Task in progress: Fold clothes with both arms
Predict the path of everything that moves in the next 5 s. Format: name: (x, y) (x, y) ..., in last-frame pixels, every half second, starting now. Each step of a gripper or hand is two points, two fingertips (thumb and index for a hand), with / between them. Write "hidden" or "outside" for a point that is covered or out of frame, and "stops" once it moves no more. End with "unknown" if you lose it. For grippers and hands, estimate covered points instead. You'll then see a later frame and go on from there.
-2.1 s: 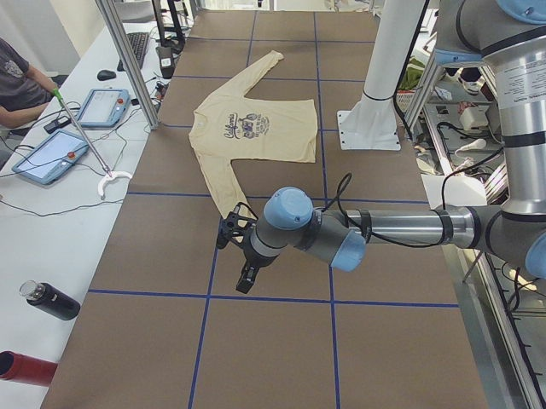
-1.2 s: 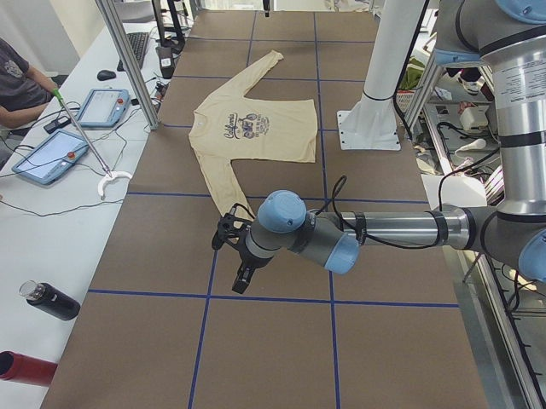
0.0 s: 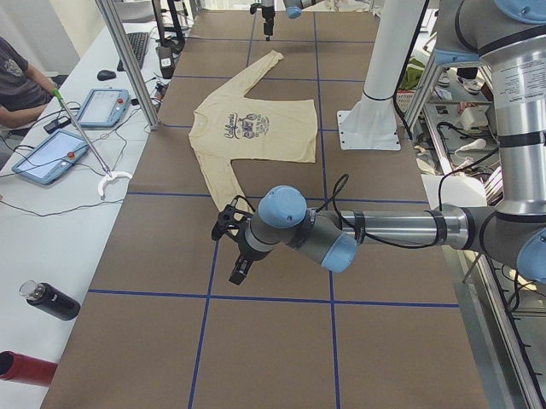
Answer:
robot's right gripper: (269, 43)/(273, 38) (272, 50)/(277, 45) (272, 52)/(276, 47) (273, 53)/(275, 50) (274, 51)/(274, 51) (268, 51)/(268, 51) (250, 71)/(250, 71) (236, 92)/(236, 91) (220, 111)/(220, 111) (213, 126)/(213, 126) (214, 137)/(214, 137)

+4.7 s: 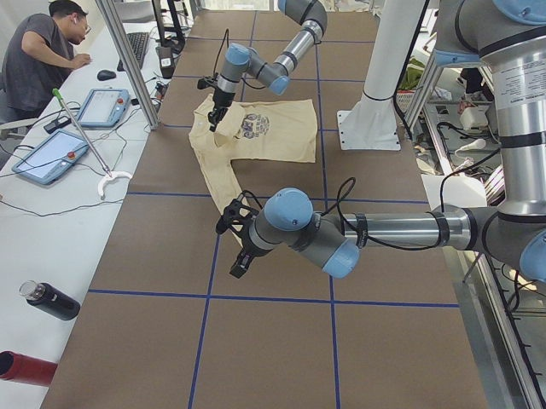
hand on the right: outside outside outside outside (529, 40)/(534, 46) (525, 44)/(530, 50) (522, 47)/(525, 53) stops
robot's left gripper: (235, 268)/(250, 242) (235, 270)/(251, 243) (235, 265)/(248, 237) (234, 257)/(243, 231) (239, 258)/(245, 234) (243, 255)/(247, 240) (246, 254)/(249, 243) (247, 250)/(248, 248) (247, 227)/(247, 227) (232, 152)/(232, 152) (220, 92)/(220, 91)
robot's right gripper: (212, 130)/(212, 130) (215, 139)/(216, 138) (207, 138)/(217, 134) (214, 117)/(227, 114) (226, 96)/(237, 93) (231, 89)/(241, 86) (231, 89)/(241, 86) (231, 89)/(241, 86) (232, 84)/(243, 81) (237, 62)/(246, 60) (244, 51)/(251, 47)

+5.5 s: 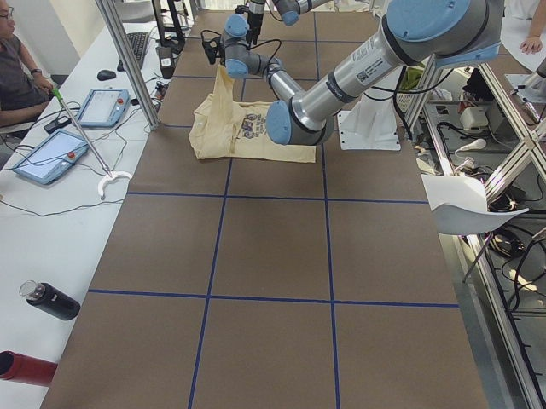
hand on the right: (521, 47)/(525, 53) (521, 47)/(525, 53) (521, 47)/(525, 53) (521, 47)/(525, 53) (521, 47)/(525, 53) (521, 47)/(525, 53) (521, 47)/(525, 53) (521, 47)/(525, 53) (521, 47)/(525, 53) (523, 42)/(528, 47) (526, 30)/(534, 34)
robot's left gripper: (222, 64)/(222, 63) (217, 68)/(216, 67) (220, 68)/(213, 52) (232, 78)/(226, 58) (231, 100)/(229, 79) (228, 108)/(227, 87) (229, 109)/(227, 88) (228, 109)/(227, 88) (228, 113)/(226, 92) (246, 134)/(242, 113) (288, 153)/(282, 135)
robot's right gripper: (248, 50)/(254, 45) (250, 50)/(256, 45) (253, 50)/(259, 46) (264, 71)/(273, 68) (291, 93)/(303, 92) (303, 101)/(315, 99) (304, 100)/(316, 98) (306, 101)/(314, 99) (312, 100)/(312, 100) (316, 95)/(316, 95) (317, 95)/(317, 95)

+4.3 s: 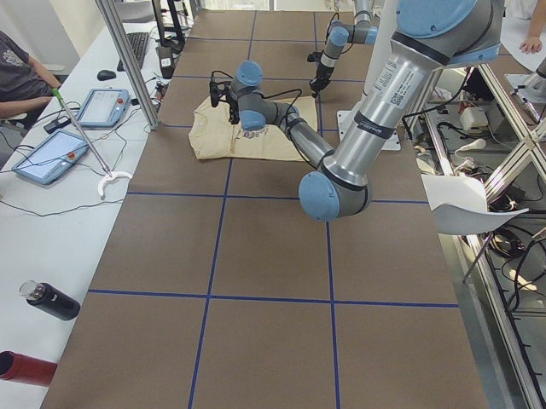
hand on the left: outside outside (15, 112)/(19, 122) (13, 112)/(15, 121) (11, 112)/(12, 121) (34, 101)/(37, 106) (48, 95)/(52, 97) outside outside outside outside
hand on the right: (521, 47)/(525, 53) (525, 35)/(531, 40) (528, 24)/(537, 28) outside outside outside outside outside outside outside outside
robot's left gripper: (232, 124)/(230, 103) (272, 147)/(266, 127) (304, 157)/(297, 142) (313, 159)/(307, 147) (313, 159)/(309, 150) (313, 158)/(309, 151) (313, 159)/(310, 152) (315, 159)/(312, 152) (314, 155)/(314, 155) (319, 147)/(319, 147) (320, 130)/(319, 129)
robot's right gripper: (314, 96)/(314, 96) (317, 95)/(317, 95) (317, 94)/(317, 94) (317, 94)/(317, 94) (317, 94)/(317, 94) (317, 95)/(318, 95) (318, 95)/(318, 95) (318, 95)/(318, 95) (318, 95)/(318, 95) (319, 92)/(319, 92) (317, 82)/(317, 82)

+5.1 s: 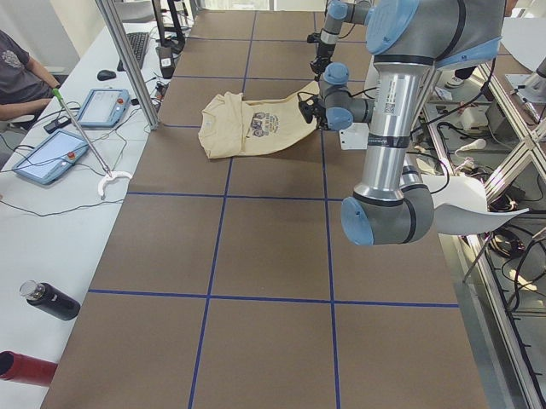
yellow long-sleeve shirt: (258, 124) (250, 124) (242, 125) (235, 126) stops
robot's left gripper: (312, 125)/(312, 125) (259, 123)/(258, 123) (228, 134)/(228, 133) (217, 140)/(217, 139) (210, 147)/(210, 146) (209, 150)/(208, 150) (208, 154)/(207, 151) (205, 153)/(202, 146) (201, 147)/(198, 139) stops
robot's right gripper: (312, 80)/(312, 80) (277, 74)/(277, 74) (243, 74)/(243, 74) (224, 83)/(224, 83) (218, 89)/(218, 89) (217, 90)/(217, 90) (215, 91)/(216, 91) (212, 89)/(220, 87) (233, 83)/(243, 82) (251, 87)/(264, 88) (257, 94)/(270, 94)

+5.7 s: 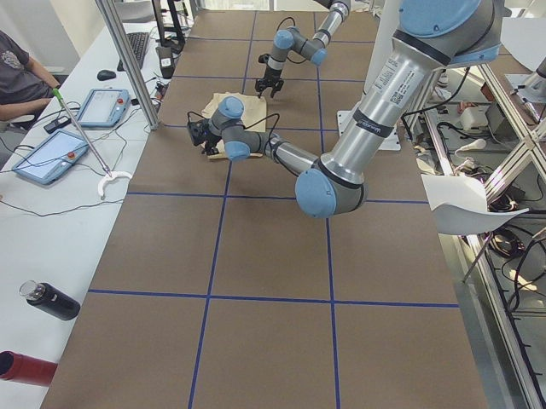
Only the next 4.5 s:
yellow long-sleeve shirt: (235, 125) (235, 125) (238, 124) (242, 122) (253, 118) (268, 114) (283, 110) stops
robot's left gripper: (204, 153)/(200, 144) (203, 154)/(200, 145) (204, 155)/(201, 146) (205, 153)/(202, 144) (206, 146)/(204, 137) (211, 140)/(208, 130) (230, 134)/(227, 124) (267, 139)/(263, 130) (283, 144)/(279, 137) (287, 145)/(282, 137)
robot's right gripper: (259, 98)/(271, 97) (259, 99)/(270, 98) (264, 99)/(264, 99) (268, 93)/(268, 93) (296, 91)/(296, 91) (330, 91)/(330, 91) (321, 84)/(330, 80) (280, 70)/(294, 68) (263, 66)/(277, 64) (261, 67)/(275, 65)

